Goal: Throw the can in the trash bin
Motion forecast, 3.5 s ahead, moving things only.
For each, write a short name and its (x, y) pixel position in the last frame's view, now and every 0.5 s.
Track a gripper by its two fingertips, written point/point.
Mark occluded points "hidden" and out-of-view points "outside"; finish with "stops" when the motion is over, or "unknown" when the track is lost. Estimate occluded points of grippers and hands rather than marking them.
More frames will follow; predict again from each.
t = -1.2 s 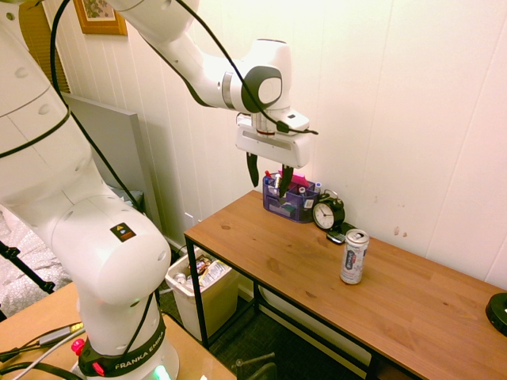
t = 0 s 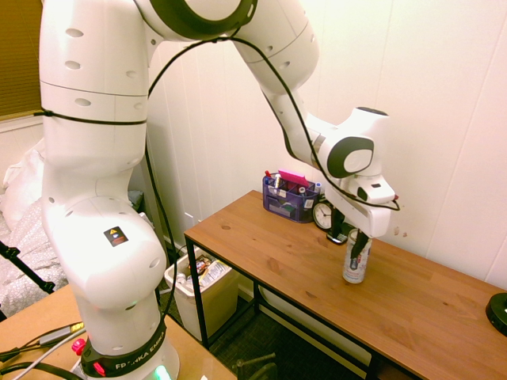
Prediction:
silver drink can: (356, 256) (356, 256) (356, 256) (354, 253) (276, 202) (207, 164) (189, 168) (194, 199)
gripper: (352, 254)/(334, 236) (368, 257)/(351, 239) (367, 259)/(352, 243) (363, 256)/(354, 247) (303, 220)/(293, 214) (206, 153)/(196, 150) (193, 167)/(185, 165) (197, 163)/(186, 160)

